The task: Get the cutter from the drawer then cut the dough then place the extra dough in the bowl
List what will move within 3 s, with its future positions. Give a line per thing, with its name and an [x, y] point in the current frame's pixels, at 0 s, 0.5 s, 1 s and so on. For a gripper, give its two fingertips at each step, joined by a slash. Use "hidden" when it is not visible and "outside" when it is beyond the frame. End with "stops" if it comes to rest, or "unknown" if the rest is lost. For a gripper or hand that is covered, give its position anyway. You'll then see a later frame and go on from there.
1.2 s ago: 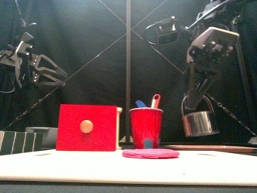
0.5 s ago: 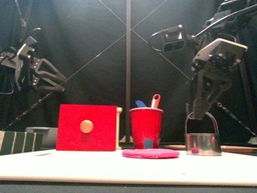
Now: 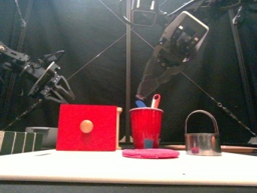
left gripper: [74, 98]/[68, 104] [85, 100]/[80, 109] [94, 110]/[88, 117] [99, 115]/[93, 122] [101, 117]/[95, 123] stops
right gripper: [141, 99]/[137, 97] [102, 115]/[98, 112] [82, 127]/[80, 125] [76, 138]/[73, 135] [75, 143]/[72, 141] [77, 143]/[74, 140] [78, 142]/[75, 139]

